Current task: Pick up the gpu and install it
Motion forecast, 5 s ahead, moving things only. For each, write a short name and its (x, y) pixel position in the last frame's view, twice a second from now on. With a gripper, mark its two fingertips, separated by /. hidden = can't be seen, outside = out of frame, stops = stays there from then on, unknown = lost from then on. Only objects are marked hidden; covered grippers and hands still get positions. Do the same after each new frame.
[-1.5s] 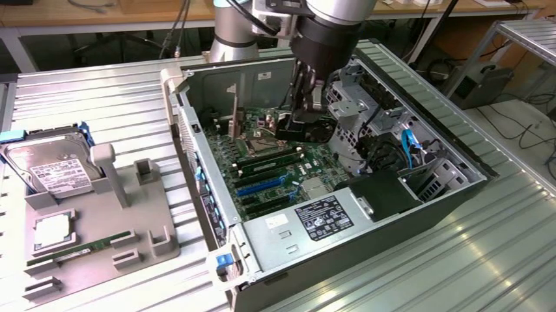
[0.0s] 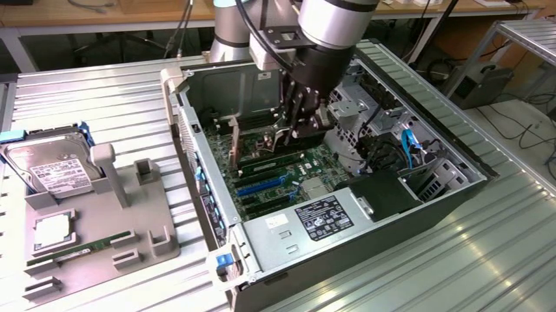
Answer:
black graphics card: (282, 141) (280, 146) (277, 151) (275, 155) (272, 159) (270, 163) (268, 167) (266, 170) stops
gripper: (286, 135)/(290, 143) (285, 140)/(289, 148) (284, 146)/(287, 153) (278, 151)/(282, 159) (274, 155)/(278, 163) (271, 163)/(274, 171) (268, 167)/(271, 174) stops

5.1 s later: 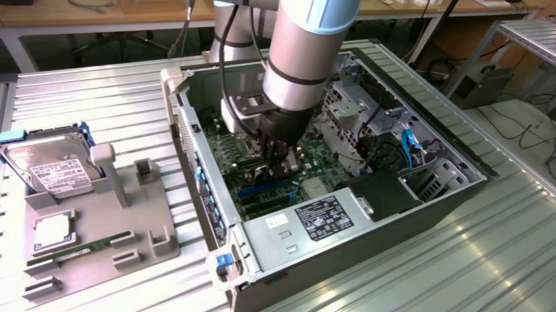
gripper: (265, 170)/(268, 177) (264, 171)/(268, 179) (264, 172)/(267, 180) (263, 173)/(267, 181) (263, 174)/(267, 181) (263, 171)/(268, 182) (263, 164)/(269, 175) (264, 162)/(266, 168) (263, 164)/(263, 164) stops

